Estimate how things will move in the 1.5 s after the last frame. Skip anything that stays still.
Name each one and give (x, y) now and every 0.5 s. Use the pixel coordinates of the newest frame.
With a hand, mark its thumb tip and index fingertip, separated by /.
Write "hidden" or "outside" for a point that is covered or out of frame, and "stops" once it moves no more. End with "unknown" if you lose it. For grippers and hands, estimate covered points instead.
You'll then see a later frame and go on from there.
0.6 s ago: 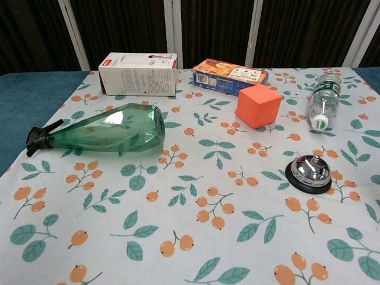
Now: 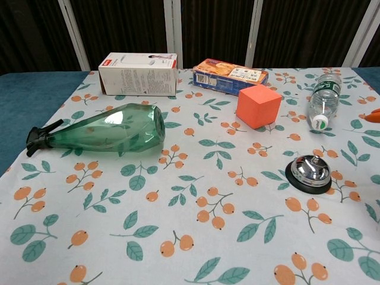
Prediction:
robot hand with orange fingertips: (379, 147)/(365, 118) (355, 170)/(311, 145) (353, 173)/(311, 149) (354, 183)/(313, 154)

